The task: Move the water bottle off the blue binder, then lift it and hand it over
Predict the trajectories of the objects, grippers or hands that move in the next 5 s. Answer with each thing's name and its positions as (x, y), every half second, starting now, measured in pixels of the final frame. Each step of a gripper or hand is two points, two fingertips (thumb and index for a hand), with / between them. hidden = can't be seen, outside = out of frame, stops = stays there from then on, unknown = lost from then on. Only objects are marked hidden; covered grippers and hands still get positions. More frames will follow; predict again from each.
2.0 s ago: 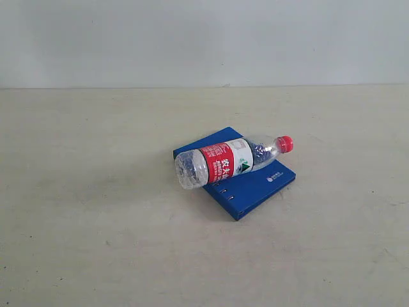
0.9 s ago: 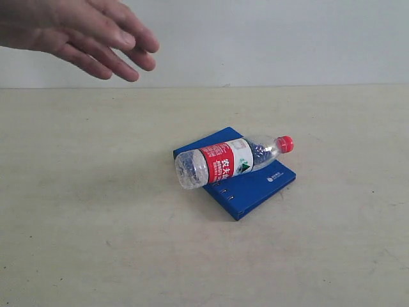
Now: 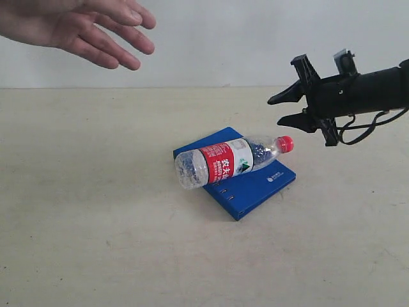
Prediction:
clear water bottle with red cap and label: (231, 160) (232, 152) (233, 155) (233, 155) (233, 155) (233, 155) (234, 151) (264, 135) (334, 105) (348, 98) (340, 94)
human hand: (139, 20)/(153, 24) (124, 22)/(139, 26) (117, 24)/(127, 26) (114, 26)/(118, 22) (116, 17)/(127, 20) (123, 0)/(149, 25) (122, 0)/(146, 29) (117, 0)/(154, 26) (123, 0)/(157, 17) (125, 0)/(158, 12) (126, 0)/(160, 12)
robot's right gripper: (269, 101)/(278, 121) (255, 89)/(271, 112) (286, 152)/(298, 141) (290, 149)/(301, 134) (294, 147)/(298, 125) (285, 164)/(289, 142) (285, 166)/(287, 153) (318, 129)/(322, 116) (382, 73)/(394, 65) (375, 55)/(387, 50) (370, 50)/(394, 43)

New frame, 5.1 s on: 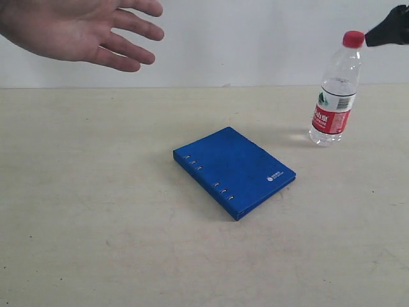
blue binder: (234, 171) (234, 171) (234, 171) (234, 171) (234, 171) (234, 171) (233, 172) (209, 186) (204, 188) (189, 189) (166, 198)
human hand: (127, 0)/(160, 12) (105, 0)/(137, 0) (80, 0)/(112, 7) (80, 0)/(110, 22) (85, 0)/(116, 13) (117, 0)/(145, 22) (130, 0)/(155, 11) (128, 0)/(149, 10) (118, 0)/(136, 13) (112, 0)/(132, 0) (109, 0)/(128, 0)
robot's left gripper: outside outside outside outside outside (14, 195)/(35, 188) (105, 183)/(125, 170) (124, 185)/(142, 172) (137, 185)/(155, 173) (169, 179)/(182, 168) (150, 170)/(166, 165)
robot's right gripper: (368, 37)/(393, 33) (249, 44)/(268, 43) (200, 149)/(220, 138) (216, 153)/(240, 144) (255, 151)/(279, 146) (262, 151)/(282, 142) (259, 160)/(277, 151) (234, 160)/(245, 158) (231, 161)/(253, 165) (206, 156)/(217, 165) (186, 168)/(197, 173)

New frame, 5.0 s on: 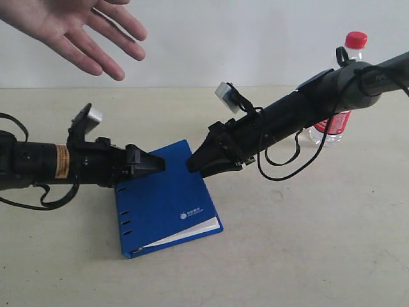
blue binder: (166, 198) (165, 197) (166, 193) (177, 176) (199, 145) (196, 146) (199, 150) (142, 139) (95, 135) (48, 145) (20, 106)
human hand: (109, 0)/(128, 0) (103, 0)/(122, 0) (100, 0)/(119, 0) (101, 0)/(122, 0) (96, 0)/(126, 0) (94, 0)/(122, 0) (88, 0)/(108, 0) (98, 1)/(79, 2) (108, 8)/(67, 16) (86, 45)/(72, 48) (63, 57)/(89, 39)
robot's left gripper: (150, 170)/(166, 165) (112, 177)/(133, 173) (121, 185)/(140, 179) (115, 173)/(134, 166) (142, 154)/(151, 141) (187, 140)/(198, 129) (193, 145)/(199, 141) (134, 139)/(139, 136) (77, 101)/(90, 104) (2, 123)/(22, 129) outside
robot's right gripper: (186, 168)/(197, 173) (185, 165)/(192, 170) (160, 171)/(169, 175) (183, 159)/(184, 160) (203, 126)/(203, 127) (197, 133)/(197, 133) (206, 156)/(214, 157) (233, 166)/(248, 159) (263, 139)/(266, 138) (268, 136)/(268, 136) (268, 128)/(268, 128)

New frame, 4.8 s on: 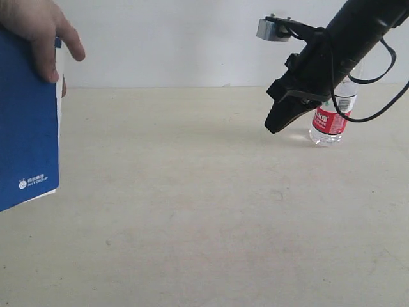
blue binder: (6, 122) (42, 83) (112, 51) (119, 52) (121, 56) (116, 59) (111, 58) (117, 61) (124, 65) (134, 69) (128, 72)
human hand: (53, 79)/(81, 57) (77, 23)/(100, 12) outside outside outside outside outside outside outside outside outside
robot's right gripper: (268, 129)/(269, 129) (268, 128)/(268, 128) (267, 128)/(267, 128) (270, 90)/(270, 90) (283, 50)/(283, 50) outside outside outside outside outside outside

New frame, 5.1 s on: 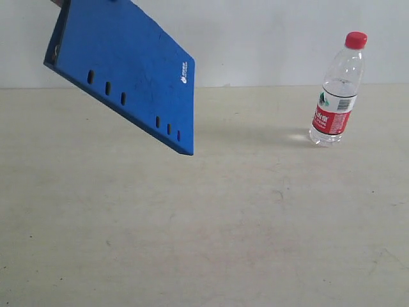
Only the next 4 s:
blue binder: (127, 73) (116, 73) (99, 76) (82, 79) (65, 82) (61, 73) (71, 79) (73, 78) (76, 71)

